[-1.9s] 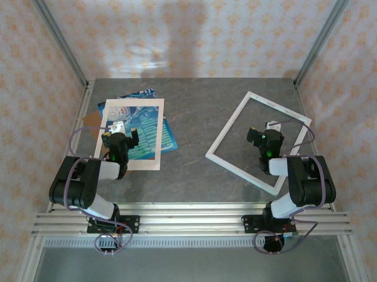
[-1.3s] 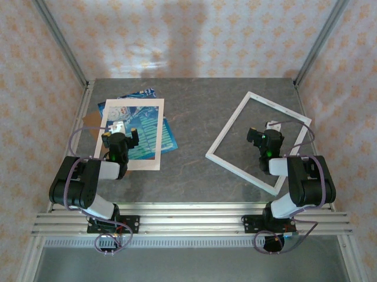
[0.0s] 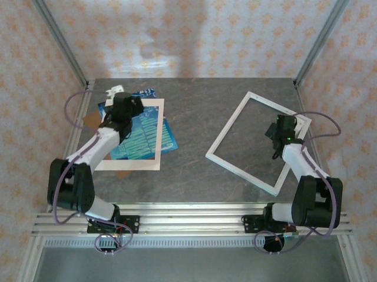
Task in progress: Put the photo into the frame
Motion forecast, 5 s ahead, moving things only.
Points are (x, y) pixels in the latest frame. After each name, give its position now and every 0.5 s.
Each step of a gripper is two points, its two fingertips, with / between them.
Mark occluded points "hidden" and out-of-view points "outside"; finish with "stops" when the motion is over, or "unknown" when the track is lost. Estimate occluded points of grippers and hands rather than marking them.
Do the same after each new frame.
white picture frame: (260, 140) (260, 140) (260, 140) (246, 132) (239, 127) (239, 129) (236, 128) (233, 129) (230, 130) stops
robot's left gripper: (113, 107)/(134, 100) (157, 114)/(177, 112) (157, 120)/(177, 118) (151, 121)/(171, 118) (146, 123)/(165, 118) (155, 126)/(174, 121) (169, 128)/(187, 124) (148, 121)/(167, 116) (141, 127)/(160, 122) (134, 132)/(154, 127) (127, 144)/(145, 134)
robot's right gripper: (276, 131)/(295, 142) (289, 149)/(303, 161) (284, 152)/(293, 160) (272, 147)/(279, 150) (266, 141)/(272, 143) (265, 142)/(276, 145) (265, 143)/(269, 145) (266, 136)/(270, 137) (260, 133)/(264, 134) (258, 129)/(269, 130) (233, 110)/(245, 113)

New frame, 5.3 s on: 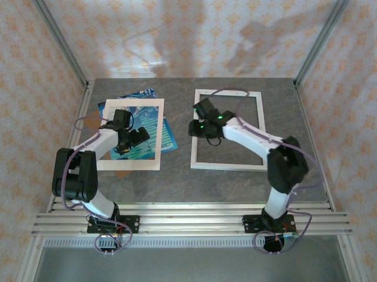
clear plastic sheet: (131, 133) (131, 133) (131, 133) (131, 133) (132, 133) (132, 132) (140, 131) (158, 131) (173, 131) (180, 129) (185, 125)
robot's left gripper: (128, 148)/(145, 138) (129, 150)/(146, 139) (132, 152)/(148, 141) (132, 151)/(148, 140) (132, 152)/(148, 141) (133, 151)/(149, 140) (133, 151)/(149, 140) (135, 149)/(152, 139) (151, 148)/(169, 141) stops
robot's right gripper: (193, 130)/(203, 131) (163, 143)/(171, 144) (164, 146)/(172, 147) (163, 146)/(171, 146) (161, 147)/(168, 147) (159, 140)/(166, 141) (161, 141)/(163, 141) (178, 143)/(178, 143) (204, 151)/(204, 151) (208, 132)/(218, 135) (200, 131)/(208, 133)

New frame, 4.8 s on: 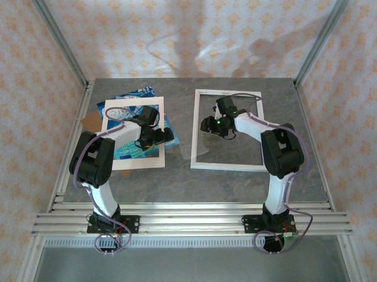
clear plastic sheet: (181, 125) (191, 124) (201, 122) (214, 123) (224, 124) (225, 124) (227, 125) stops
robot's left gripper: (152, 146)/(170, 139) (152, 146)/(170, 139) (152, 138)/(170, 131) (153, 133)/(170, 126) (154, 133)/(171, 125) (155, 134)/(173, 127) (156, 136)/(174, 128) stops
robot's right gripper: (202, 129)/(212, 132) (201, 129)/(202, 129) (217, 123)/(217, 123) (241, 126)/(241, 126) (251, 126)/(251, 126) (254, 124)/(254, 124) (256, 125)/(256, 125) (257, 125)/(257, 125) stops

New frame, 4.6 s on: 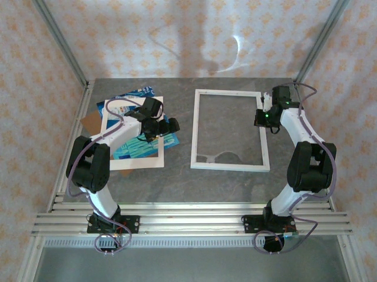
white picture frame: (230, 130) (230, 130) (230, 130) (229, 130) (229, 130) (229, 130) (229, 130) (226, 130) (222, 129) (220, 129) (219, 129)
clear plastic sheet: (229, 126) (229, 126) (229, 127) (229, 127) (229, 128) (229, 129) (229, 129) (226, 129) (223, 129) stops
robot's left gripper: (159, 137)/(176, 130) (159, 137)/(177, 130) (159, 138)/(177, 131) (160, 138)/(178, 132) (160, 138)/(178, 132) (161, 141)/(179, 134) (174, 149)/(192, 143) (179, 151)/(197, 145) (182, 153)/(200, 148) stops
robot's right gripper: (258, 122)/(258, 122) (258, 122)/(258, 122) (259, 122)/(259, 122) (256, 123)/(256, 123) (254, 122)/(262, 124) (257, 125)/(269, 127) (255, 125)/(268, 129) (252, 128)/(263, 132) (244, 129)/(255, 132) (242, 129)/(253, 132) (242, 127)/(252, 130)

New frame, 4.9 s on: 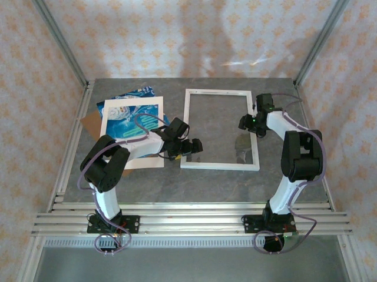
clear plastic sheet: (220, 129) (219, 129) (217, 129) (216, 129) (216, 129) (216, 128) (215, 128) (214, 121) (214, 103) (213, 85) (189, 105)
robot's left gripper: (182, 156)/(200, 150) (180, 156)/(198, 151) (177, 153)/(196, 148) (177, 153)/(195, 149) (176, 153)/(195, 149) (176, 153)/(195, 149) (176, 153)/(195, 149) (176, 152)/(195, 148) (159, 125)/(177, 118) (154, 121)/(171, 112) (137, 123)/(152, 112)
robot's right gripper: (242, 127)/(252, 130) (242, 128)/(251, 130) (245, 129)/(248, 131) (244, 128)/(247, 130) (245, 132)/(247, 133) (244, 132)/(246, 133) (241, 130)/(243, 132) (241, 132)/(241, 133) (244, 112)/(244, 112) (228, 71)/(228, 71) (208, 94)/(208, 94)

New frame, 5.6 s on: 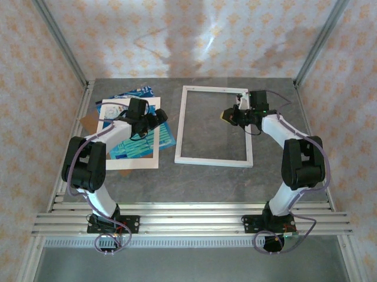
clear plastic sheet: (197, 119) (204, 121) (208, 123) (211, 124) (212, 124) stops
robot's left gripper: (149, 128)/(164, 118) (153, 130)/(169, 121) (154, 131)/(170, 122) (154, 131)/(170, 122) (154, 132)/(170, 123) (154, 132)/(170, 123) (154, 132)/(170, 123) (154, 133)/(170, 124) (154, 134)/(170, 125) (156, 135)/(173, 127) (156, 135)/(173, 127)
robot's right gripper: (221, 117)/(221, 117) (228, 124)/(228, 124) (233, 126)/(233, 126) (236, 127)/(236, 127) (238, 126)/(238, 126) (238, 127)/(238, 127) (238, 128)/(238, 128) (239, 128)/(239, 128) (239, 128)/(239, 128) (234, 123)/(242, 126) (236, 118)/(242, 123)

